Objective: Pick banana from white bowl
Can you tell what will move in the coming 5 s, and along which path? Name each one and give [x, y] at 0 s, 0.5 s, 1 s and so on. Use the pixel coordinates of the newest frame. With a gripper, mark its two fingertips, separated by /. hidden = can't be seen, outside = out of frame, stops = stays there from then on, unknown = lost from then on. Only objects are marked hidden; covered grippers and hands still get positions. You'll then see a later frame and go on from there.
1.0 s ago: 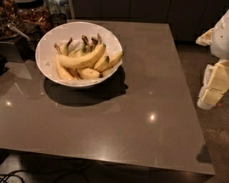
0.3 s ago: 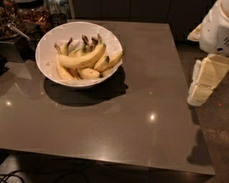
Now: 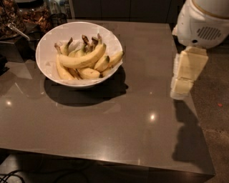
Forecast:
robot gripper: [177, 97]/[174, 34] [156, 92]/[156, 33] [151, 90]/[152, 31] [121, 82]/[123, 29] [102, 77]/[104, 29] [91, 74]/[93, 30] [79, 69]/[82, 29] [74, 70]/[76, 32] [73, 73]/[73, 37] [73, 75]/[74, 42] [74, 73]/[74, 48]

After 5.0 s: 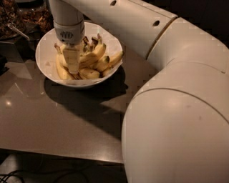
yellow banana: [81, 60] [81, 59] [84, 54] [87, 49] [87, 50] [82, 49] [81, 49] [81, 51] [83, 52] [79, 57] [80, 61]
robot gripper: [74, 73]/[74, 48] [73, 68]/[74, 56] [78, 63]/[79, 52] [84, 59]/[85, 47] [84, 59]/[86, 48] [80, 60]/[81, 48] [79, 60]/[80, 48] [80, 62]/[81, 49] [81, 65]/[83, 51] [74, 68]/[77, 55] [75, 72]/[77, 59]

